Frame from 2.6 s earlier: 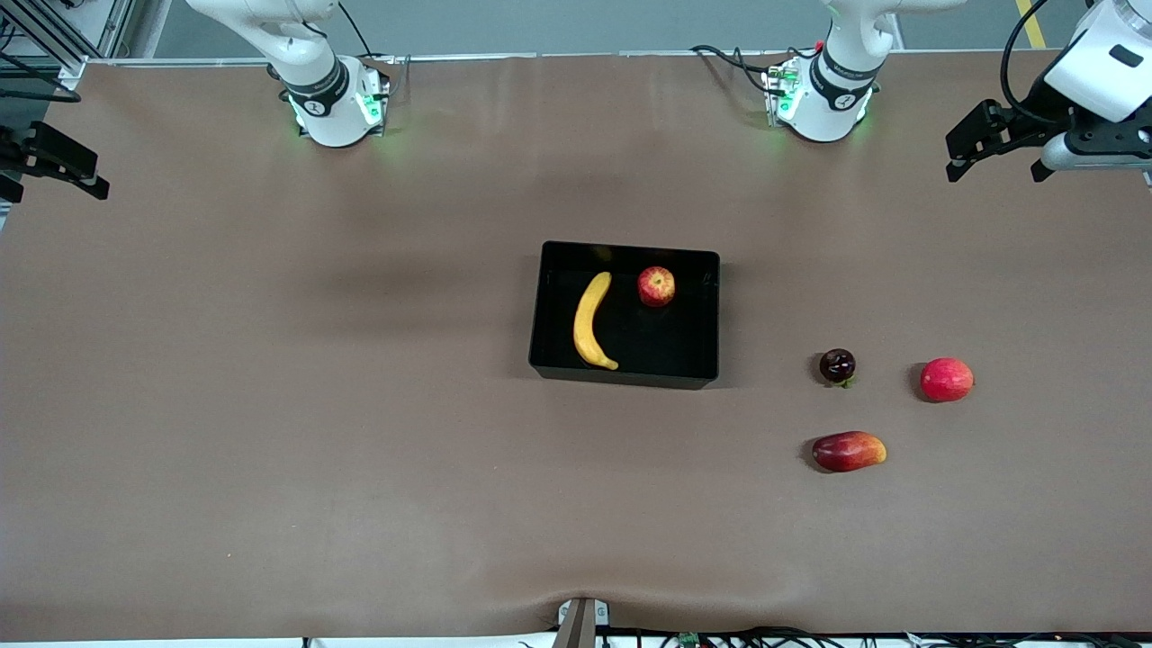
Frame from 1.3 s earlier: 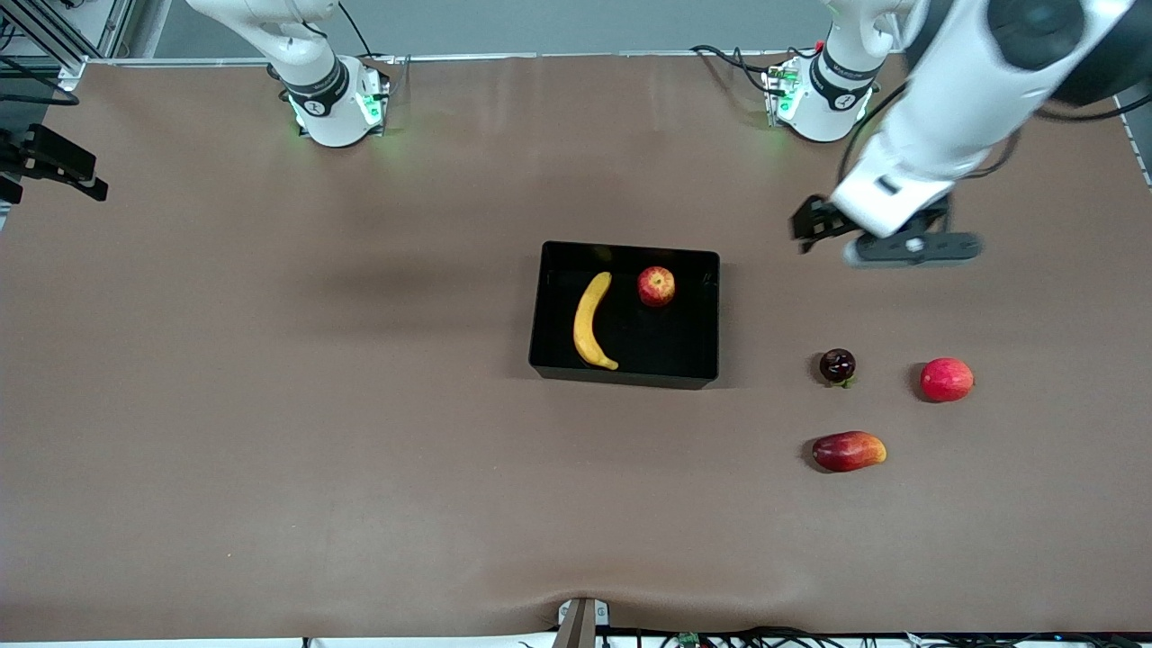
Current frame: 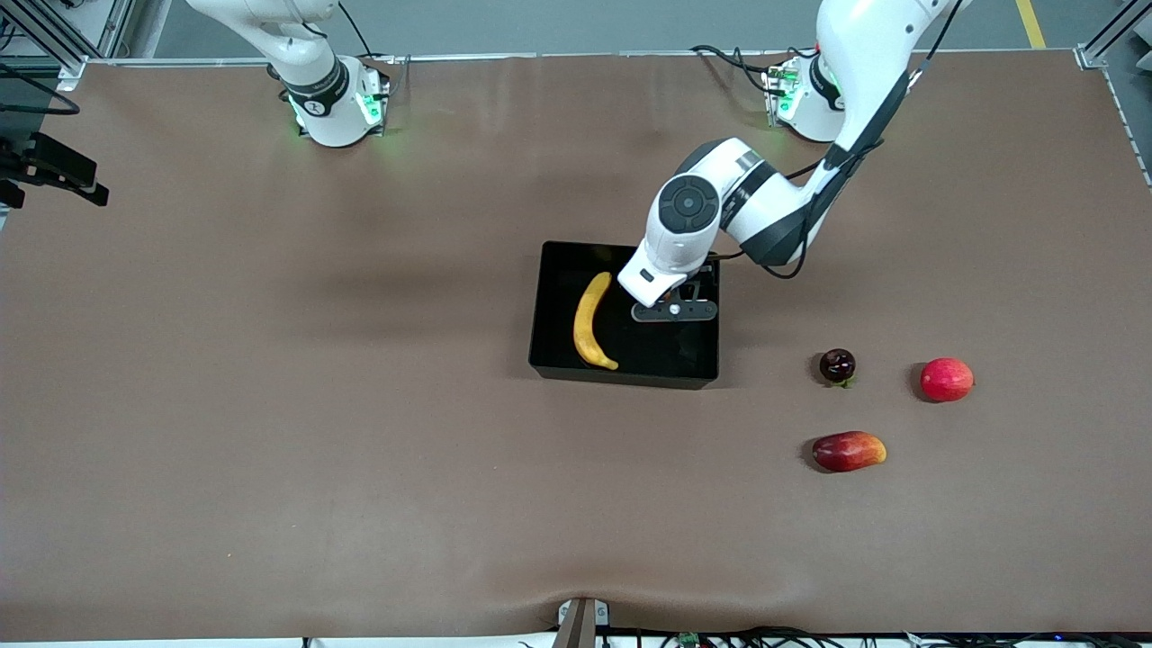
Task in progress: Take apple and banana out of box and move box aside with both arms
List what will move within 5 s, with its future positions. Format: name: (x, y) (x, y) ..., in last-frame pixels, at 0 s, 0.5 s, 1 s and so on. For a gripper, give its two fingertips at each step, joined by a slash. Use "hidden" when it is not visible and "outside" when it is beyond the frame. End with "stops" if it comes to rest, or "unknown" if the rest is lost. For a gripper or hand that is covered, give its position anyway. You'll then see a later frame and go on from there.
red-yellow apple: hidden hidden hidden (682, 302) hidden (862, 368) (896, 378) (893, 383) stops
robot's left gripper: (638, 288)/(687, 287) (633, 286)/(680, 285) (637, 287)/(672, 286) (647, 300)/(684, 298) (741, 335)/(784, 330) (856, 369)/(897, 367) (886, 384)/(925, 384) (876, 387)/(913, 389) (875, 389)/(911, 392) (880, 390)/(935, 397) (787, 356)/(845, 362)
robot's right gripper: (27, 202)/(105, 199) (27, 202)/(105, 199) (28, 202)/(106, 199) (40, 207)/(117, 203) (145, 258)/(211, 249) (217, 265)/(279, 248) (359, 280)/(419, 275) (500, 296)/(554, 296) (502, 307)/(554, 309) (483, 307)/(536, 311) (469, 306)/(523, 311)

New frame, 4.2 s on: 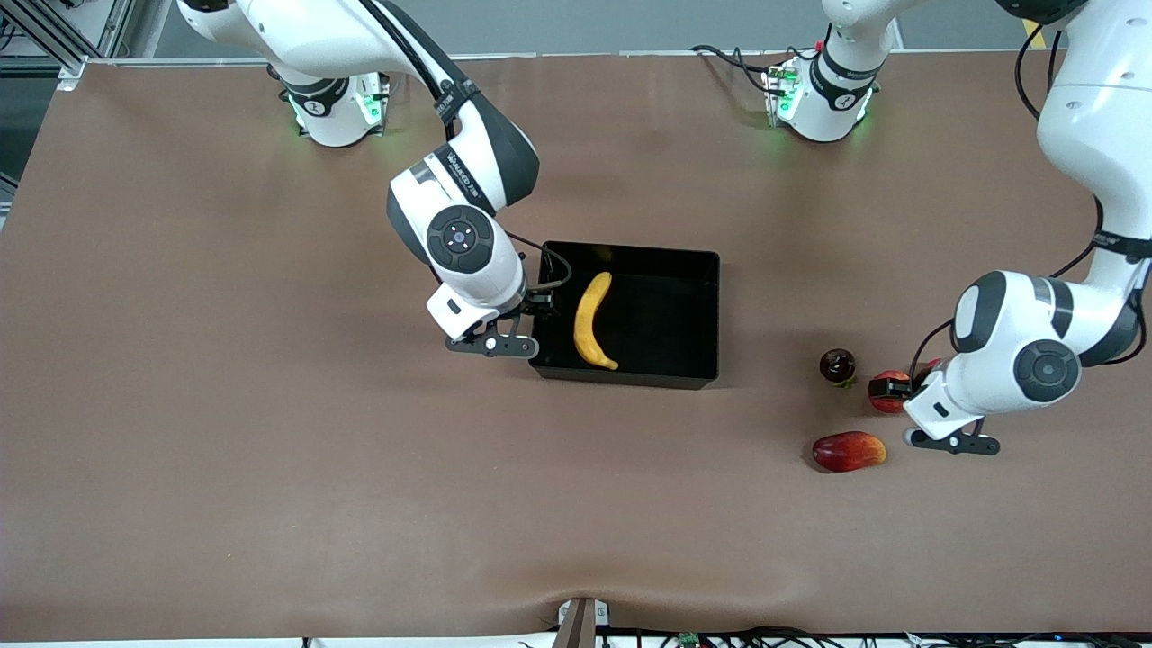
yellow banana: (590, 322) (590, 322) (590, 322) (590, 322) (590, 322) (590, 322) (595, 323) (652, 338) (732, 357) (811, 377) (892, 411)
robot's left gripper: (878, 394)/(928, 399) (848, 373)/(906, 381) (715, 333)/(771, 336) (608, 307)/(658, 314) (568, 310)/(614, 316) (568, 312)/(606, 317) (577, 314)/(594, 316) (589, 323)/(607, 325) (630, 330)/(650, 333) (780, 363)/(801, 370) (881, 382)/(902, 393)
robot's right gripper: (490, 310)/(543, 313) (478, 306)/(531, 310) (466, 306)/(519, 311) (460, 306)/(513, 311) (458, 305)/(511, 311) (458, 305)/(511, 310) (458, 305)/(511, 310) (459, 304)/(512, 310) (464, 302)/(517, 307) (488, 300)/(539, 302) (520, 303)/(547, 304)

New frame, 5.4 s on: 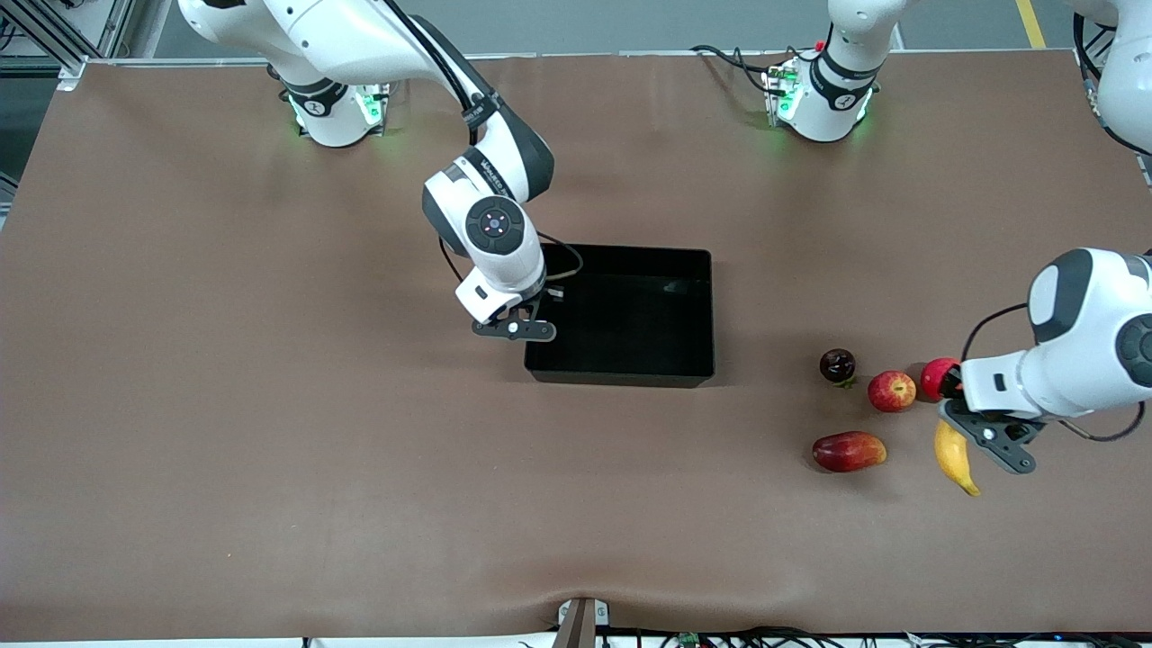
yellow banana: (954, 443) (943, 461) (927, 471) stops
black rectangular box: (619, 315) (528, 315) (418, 316) (309, 326) (260, 333) stops
robot's left gripper: (943, 406)/(962, 421) (948, 438)/(964, 455) (921, 447)/(935, 463) (911, 445)/(926, 464) (916, 443)/(955, 485) (933, 430)/(980, 473) (917, 408)/(975, 442) (847, 381)/(910, 394) (876, 354)/(945, 354) (927, 333)/(1000, 331) (974, 258)/(1055, 251)
robot's right gripper: (530, 308)/(532, 308) (456, 308)/(459, 309) (313, 311)/(316, 311) (208, 331)/(211, 331) (160, 331)/(163, 331) (159, 338)/(174, 336) (90, 373)/(137, 344) (1, 391)/(66, 351) (23, 348)/(81, 300) (43, 291)/(114, 259) (39, 249)/(113, 234)

